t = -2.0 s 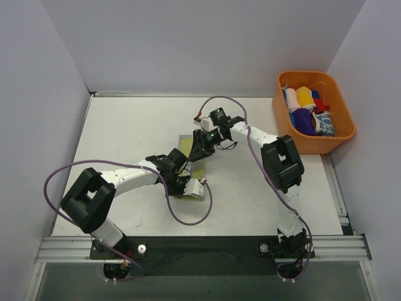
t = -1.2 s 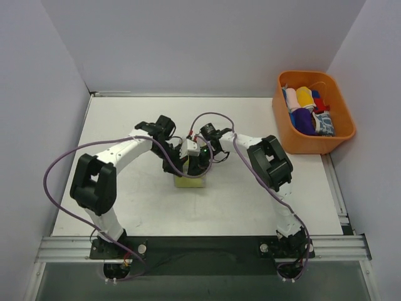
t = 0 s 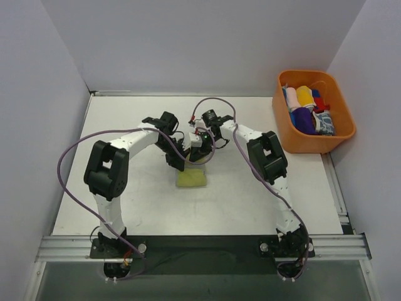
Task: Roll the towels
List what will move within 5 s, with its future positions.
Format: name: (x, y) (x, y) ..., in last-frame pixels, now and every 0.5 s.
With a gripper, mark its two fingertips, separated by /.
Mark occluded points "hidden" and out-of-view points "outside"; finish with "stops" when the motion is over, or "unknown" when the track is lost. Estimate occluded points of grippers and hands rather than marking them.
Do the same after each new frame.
yellow-green towel: (192, 164) (192, 163) (192, 163) (192, 163) (193, 162) (193, 162) (194, 163) (195, 163) (194, 164) (189, 167) (186, 170)
robot's left gripper: (183, 170)/(183, 170) (183, 166)/(183, 166) (184, 166)/(184, 166) (184, 166)/(184, 166) (181, 168)/(183, 172) (177, 159)/(184, 172) (193, 171)/(194, 184) (193, 180)/(193, 181) (192, 180)/(192, 180) (187, 184)/(187, 184) (185, 187)/(185, 187)
robot's right gripper: (190, 162)/(192, 162) (187, 160)/(194, 161) (199, 154)/(208, 158) (199, 169)/(202, 170) (201, 168)/(203, 169) (203, 171)/(205, 171) (203, 172)/(205, 172) (207, 173)/(212, 174) (230, 157)/(239, 154) (216, 184)/(220, 173) (192, 191)/(192, 177)

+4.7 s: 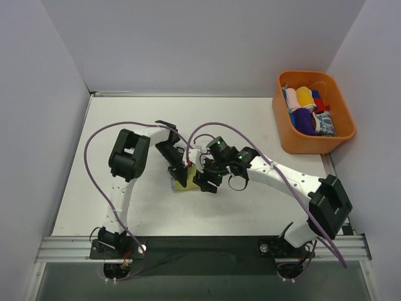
robot's left gripper: (185, 186)/(186, 186) (185, 187)/(185, 187) (184, 187)/(185, 187) (184, 187)/(185, 187) (184, 187)/(184, 187) (161, 169)/(164, 168) (156, 159)/(160, 169) (183, 176)/(181, 191) (186, 183)/(185, 188) (188, 187)/(187, 190) (189, 176)/(189, 177)
robot's right gripper: (202, 189)/(204, 176) (188, 193)/(187, 179) (189, 190)/(188, 181) (192, 189)/(191, 180) (191, 187)/(191, 184) (193, 190)/(193, 187) (193, 188)/(194, 187) (193, 187)/(194, 187) (193, 187)/(194, 188) (207, 166)/(213, 164) (224, 170)/(230, 164)

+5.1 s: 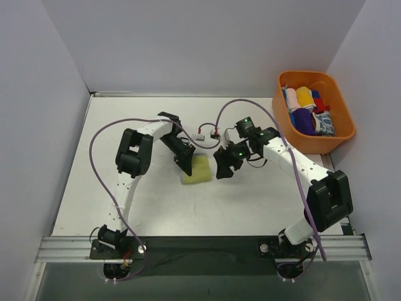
yellow-green towel: (196, 169) (196, 169) (190, 175) (188, 182) (188, 185) (189, 186) (190, 183) (190, 177) stops
robot's left gripper: (191, 174)/(192, 175) (192, 174)/(192, 175) (183, 177)/(185, 177) (150, 160)/(154, 161) (169, 172)/(172, 185) (187, 182)/(184, 196) (188, 183)/(188, 186) (187, 177)/(187, 179) (186, 176)/(187, 177) (181, 173)/(184, 178) (182, 177)/(183, 178)
robot's right gripper: (217, 177)/(222, 168) (199, 180)/(200, 164) (195, 177)/(195, 175) (193, 187)/(193, 185) (192, 185)/(193, 186) (192, 186)/(193, 187) (201, 169)/(205, 172) (206, 171)/(212, 173) (197, 173)/(203, 175) stops

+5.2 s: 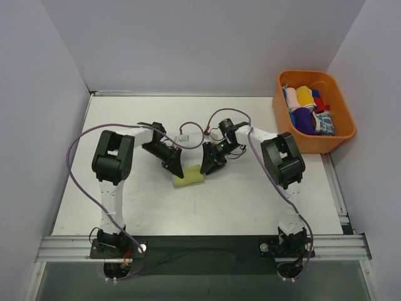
yellow-green towel: (189, 176) (186, 179) (186, 182) (186, 182) (200, 166) (221, 141) (257, 125) (285, 121) (302, 119) (300, 122) (300, 122)
robot's left gripper: (183, 177)/(183, 177) (181, 181)/(182, 181) (182, 183)/(183, 183) (182, 184)/(183, 183) (161, 171)/(164, 169) (156, 144)/(163, 150) (171, 128)/(179, 138) (172, 130)/(181, 137) (170, 132)/(180, 138) (169, 133)/(179, 139) (159, 130)/(170, 134)
robot's right gripper: (202, 172)/(207, 173) (208, 170)/(215, 156) (191, 193)/(190, 173) (190, 187)/(188, 179) (196, 189)/(196, 183) (217, 153)/(220, 151) (293, 107)/(299, 107) (321, 113)/(328, 114) (293, 127)/(298, 128) (289, 129)/(301, 132) (291, 124)/(310, 127)

